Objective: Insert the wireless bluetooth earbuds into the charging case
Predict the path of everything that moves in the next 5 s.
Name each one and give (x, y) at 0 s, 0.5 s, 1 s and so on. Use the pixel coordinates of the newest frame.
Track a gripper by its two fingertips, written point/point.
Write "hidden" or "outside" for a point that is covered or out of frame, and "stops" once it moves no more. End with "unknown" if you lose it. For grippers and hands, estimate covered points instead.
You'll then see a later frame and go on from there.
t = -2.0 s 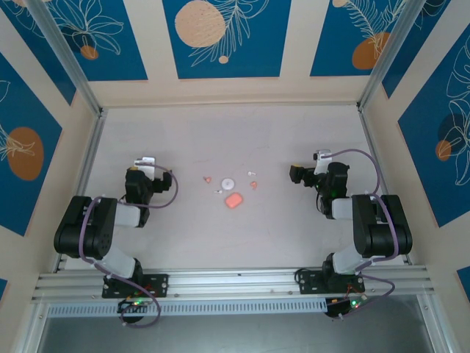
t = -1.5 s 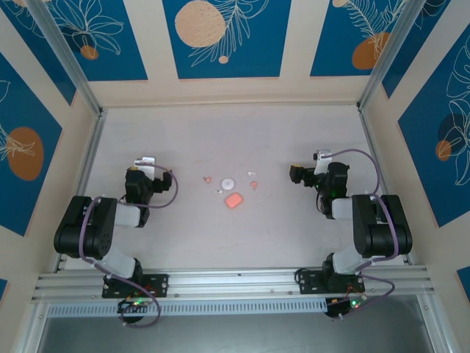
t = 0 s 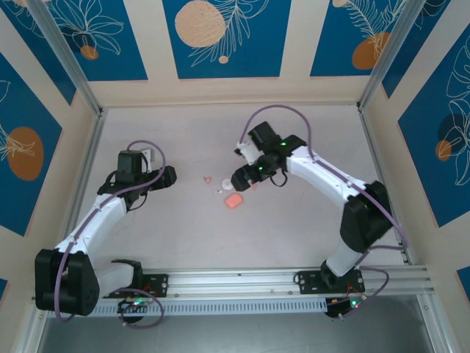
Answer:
pink charging case: (234, 200) (234, 200) (234, 200) (234, 200) hidden hidden hidden (228, 180) (226, 180) (227, 181) hidden
robot's left gripper: (154, 177)/(173, 173) (155, 189)/(173, 185) (155, 192)/(174, 187) (156, 192)/(174, 187) (157, 192)/(174, 187) (177, 183)/(188, 186) (210, 189)/(217, 198) (225, 183)/(233, 193) (225, 178)/(232, 185) (227, 179)/(230, 183) (231, 184)/(234, 187)
robot's right gripper: (237, 185)/(253, 175) (228, 202)/(244, 189) (228, 205)/(243, 192) (229, 205)/(243, 193) (231, 203)/(243, 193) (233, 184)/(246, 181) (233, 176)/(242, 177) (225, 181)/(234, 181) (223, 180)/(232, 180) (222, 180)/(231, 180) (226, 180)/(238, 177)

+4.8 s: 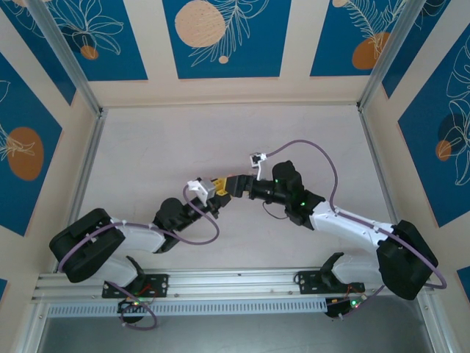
pink charging case: (228, 182) hidden (238, 199) (239, 207) (236, 214) (236, 214) (236, 212) (239, 206) (244, 206) (242, 204) (236, 208)
robot's left gripper: (230, 182)/(233, 185) (232, 186)/(235, 190) (238, 200)/(239, 204) (238, 208)/(239, 213) (236, 214)/(237, 219) (236, 213)/(236, 218) (235, 212)/(236, 217) (235, 203)/(237, 220) (237, 203)/(240, 217) (239, 206)/(240, 211) (227, 206)/(228, 210)
robot's right gripper: (223, 181)/(235, 180) (240, 179)/(250, 170) (254, 207)/(255, 188) (248, 215)/(246, 196) (242, 217)/(239, 201) (240, 217)/(237, 207) (239, 215)/(238, 211) (244, 207)/(243, 202) (246, 208)/(245, 204) (244, 206)/(243, 202) (246, 214)/(244, 200)

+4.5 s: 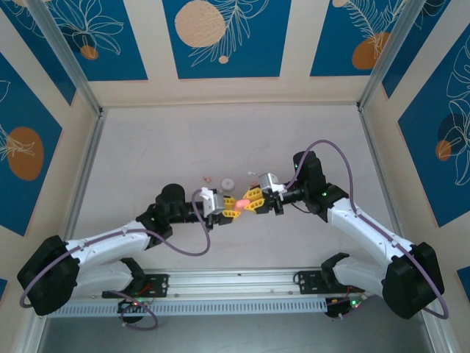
pink charging case: (242, 204) (236, 208) (231, 211) (230, 212) (238, 207) (241, 205) (238, 207) (235, 210) (233, 211) (235, 209) (239, 207)
robot's left gripper: (239, 206)/(240, 211) (227, 206)/(228, 210) (223, 214)/(224, 218) (223, 214)/(224, 218) (226, 206)/(228, 220) (236, 201)/(239, 215) (238, 207)/(239, 212) (231, 209)/(231, 213) (229, 210)/(230, 215) (229, 203)/(231, 217) (232, 202)/(235, 216)
robot's right gripper: (244, 206)/(243, 202) (245, 214)/(244, 201) (236, 220)/(233, 206) (231, 216)/(229, 210) (242, 207)/(242, 202) (246, 207)/(246, 202) (245, 210)/(243, 203) (240, 212)/(238, 199) (238, 217)/(235, 205) (238, 211)/(237, 206) (246, 207)/(245, 203)

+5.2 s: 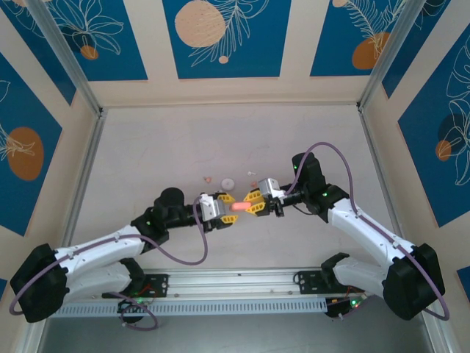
pink charging case: (241, 206) (241, 207) (241, 207) (241, 205) (241, 203) (241, 203) (241, 203) (231, 196) (225, 194) (219, 194) (218, 194)
robot's left gripper: (235, 202)/(238, 215) (238, 205)/(240, 216) (238, 206)/(240, 217) (239, 208)/(240, 215) (238, 206)/(239, 212) (238, 205)/(239, 209) (239, 206)/(240, 211) (229, 198)/(231, 202) (220, 196)/(222, 199) (216, 198)/(218, 201) (215, 197)/(218, 201)
robot's right gripper: (245, 209)/(244, 204) (245, 209)/(244, 204) (245, 210)/(244, 205) (246, 212)/(245, 207) (245, 209)/(243, 198) (247, 201)/(246, 190) (249, 197)/(249, 185) (251, 186)/(253, 175) (258, 170)/(268, 169) (254, 178)/(264, 178) (250, 180)/(260, 180)

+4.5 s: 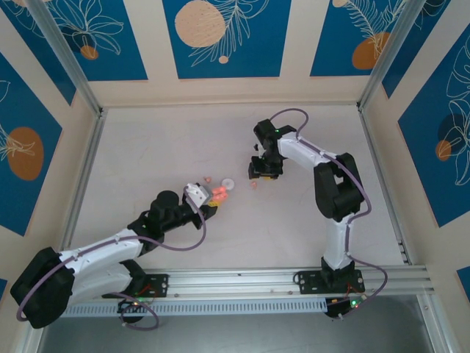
pink charging case: (219, 194) (218, 194) (218, 194) (219, 195) (221, 199) (231, 196) (235, 193) (234, 190) (235, 187) (229, 184) (212, 180)
pink earbud 1: (253, 185) (253, 185) (253, 185) (253, 185) hidden hidden hidden hidden hidden (232, 179) (215, 175)
robot's left gripper: (216, 198)/(218, 201) (215, 197)/(218, 201) (215, 197)/(218, 200) (214, 197)/(217, 200) (215, 201)/(218, 204) (227, 199)/(230, 202) (232, 196)/(235, 199) (234, 193)/(236, 196) (235, 190)/(237, 193) (235, 189)/(237, 192) (231, 188)/(233, 191)
robot's right gripper: (254, 178)/(265, 178) (250, 180)/(260, 180) (250, 184)/(258, 184) (252, 184)/(258, 183) (252, 183)/(257, 182) (251, 178)/(255, 178) (248, 180)/(252, 178) (241, 184)/(244, 181) (241, 183)/(245, 180) (239, 187)/(245, 181) (244, 180)/(251, 173)

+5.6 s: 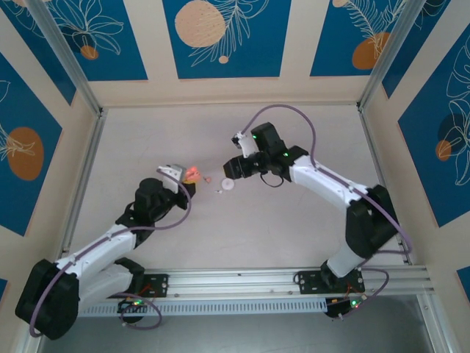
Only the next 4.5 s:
pink charging case: (192, 175) (171, 179) (165, 182) (164, 182) (164, 182) (167, 184) (169, 184) (170, 182) (171, 181) (172, 176)
pink earbud 1: (194, 171) (171, 176) (165, 178) (164, 178) (164, 178) (167, 180) (169, 180) (170, 179) (171, 177) (172, 172)
pink earbud 2: (207, 179) (207, 179) (207, 179) hidden hidden hidden hidden hidden hidden (247, 227)
robot's left gripper: (191, 179)/(194, 181) (170, 185)/(174, 186) (164, 186)/(168, 186) (164, 187)/(168, 187) (164, 187)/(168, 187) (166, 188)/(169, 188) (171, 190)/(175, 191) (172, 189)/(175, 190) (172, 186)/(175, 186) (172, 180)/(175, 181)
robot's right gripper: (225, 170)/(234, 167) (213, 172)/(223, 170) (201, 180)/(210, 177) (204, 181)/(210, 177) (206, 187)/(210, 183) (213, 185)/(218, 182) (243, 205)/(247, 201) (246, 221)/(249, 217) (246, 228)/(251, 220) (241, 203)/(250, 200)

